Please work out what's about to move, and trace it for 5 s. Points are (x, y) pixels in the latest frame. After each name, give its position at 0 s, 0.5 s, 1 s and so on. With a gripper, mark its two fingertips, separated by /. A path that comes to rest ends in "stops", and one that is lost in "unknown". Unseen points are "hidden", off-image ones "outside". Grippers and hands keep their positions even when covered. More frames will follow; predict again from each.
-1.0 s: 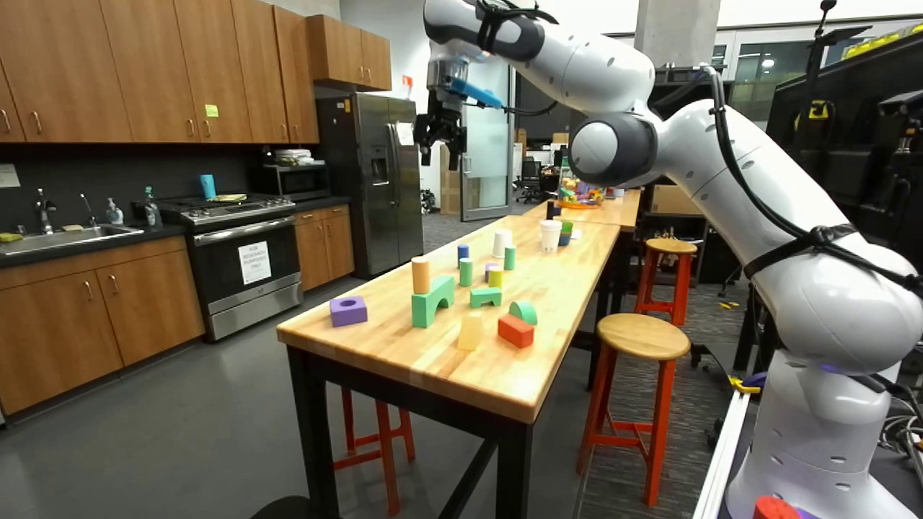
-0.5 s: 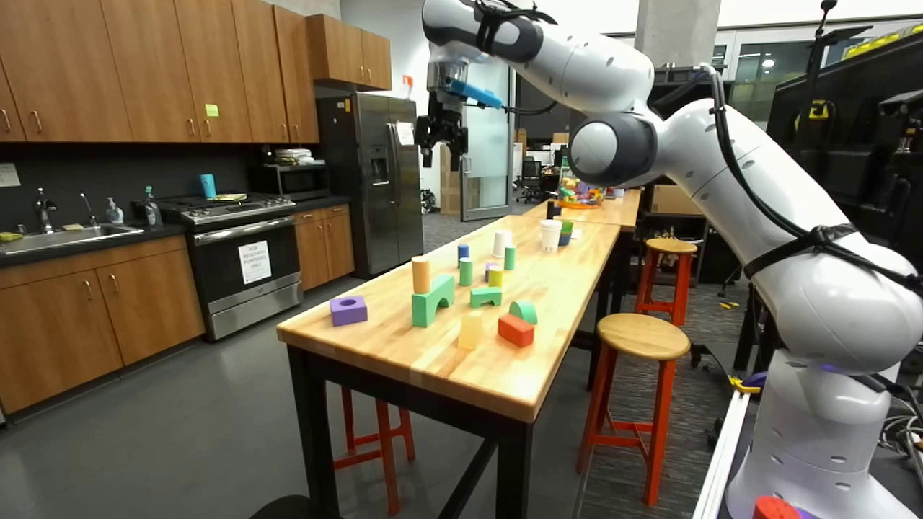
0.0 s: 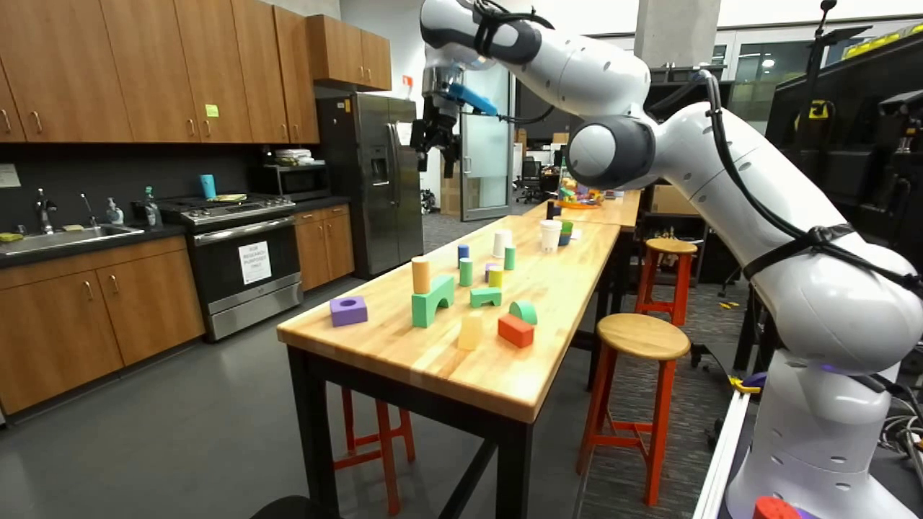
gripper: (447, 178)/(423, 172) (401, 174)/(380, 149) (393, 151)/(381, 110) (391, 151)/(380, 109) (391, 152)/(380, 110) (370, 113)/(375, 55) (375, 67)/(398, 7) (372, 91)/(388, 31) (385, 137)/(389, 85) (414, 163)/(415, 127) (420, 169)/(420, 140)

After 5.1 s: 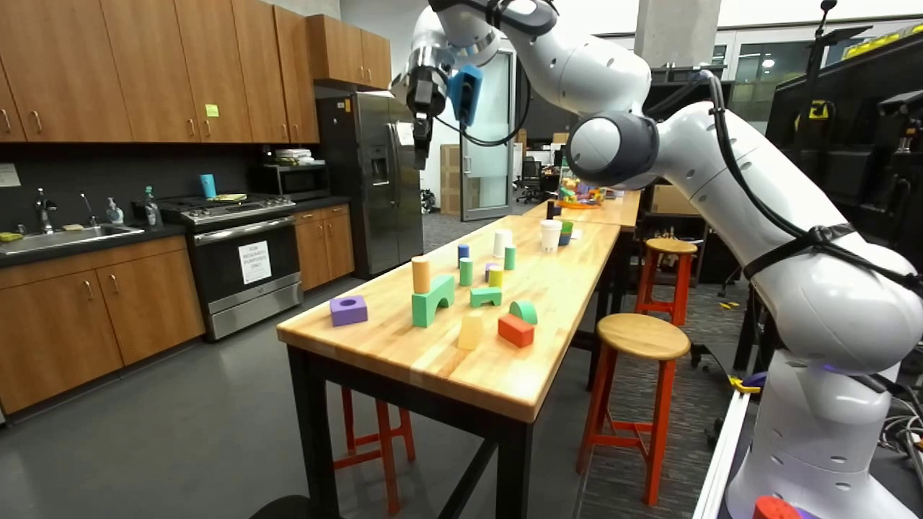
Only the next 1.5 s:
gripper: (420, 169)/(420, 140) (425, 180)/(418, 165) (442, 179)/(435, 180) (447, 176)/(441, 180)

